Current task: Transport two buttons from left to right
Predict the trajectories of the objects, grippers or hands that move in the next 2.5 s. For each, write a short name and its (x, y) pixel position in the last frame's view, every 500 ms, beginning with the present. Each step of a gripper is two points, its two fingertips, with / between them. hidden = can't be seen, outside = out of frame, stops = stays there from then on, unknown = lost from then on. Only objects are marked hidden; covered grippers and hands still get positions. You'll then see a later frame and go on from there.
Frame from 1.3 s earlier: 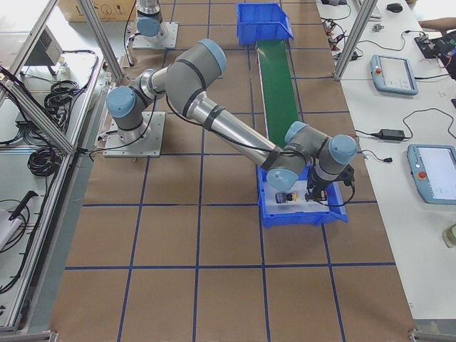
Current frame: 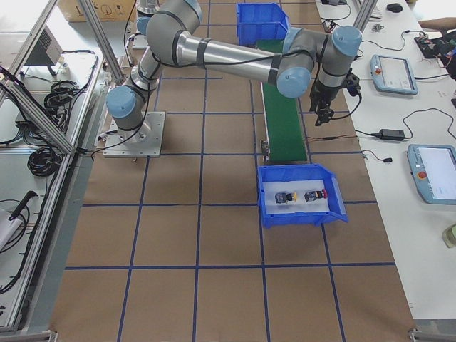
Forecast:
robot's right gripper: (312, 111)/(318, 125) (281, 84)/(285, 98) (264, 66)/(270, 81) (261, 51)/(267, 64) (259, 46)/(263, 60) (256, 46)/(258, 60)

